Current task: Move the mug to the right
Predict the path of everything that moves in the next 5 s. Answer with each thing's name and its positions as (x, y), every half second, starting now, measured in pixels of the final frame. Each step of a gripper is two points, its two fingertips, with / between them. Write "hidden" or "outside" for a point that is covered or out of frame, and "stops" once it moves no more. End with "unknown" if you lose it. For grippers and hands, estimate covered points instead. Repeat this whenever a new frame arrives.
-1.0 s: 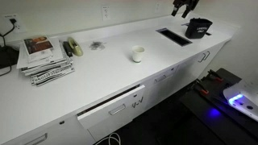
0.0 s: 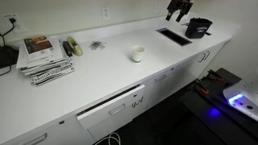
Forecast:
white paper cup: (138, 54) (138, 54) (138, 54) (138, 54) (138, 54) (138, 54) (142, 50) (152, 42) (162, 34) (174, 33) (178, 34)
gripper: (176, 22)/(167, 20) (164, 34)/(155, 36) (155, 41)/(147, 44) (150, 44)/(142, 47) (147, 46)/(140, 49) (143, 49)/(141, 50) (142, 50)/(142, 50) (149, 40)/(149, 40) (167, 29)/(167, 29) (179, 27)/(179, 27) (182, 30)/(182, 30)

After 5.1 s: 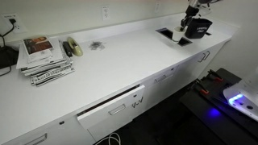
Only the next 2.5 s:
white paper cup: (178, 34) (176, 38) (176, 41) stops
gripper: (182, 30)/(181, 30) (180, 34)/(180, 34) (180, 37)/(180, 37) (181, 36)/(179, 37) (189, 27)/(184, 28) (199, 19)/(194, 20)

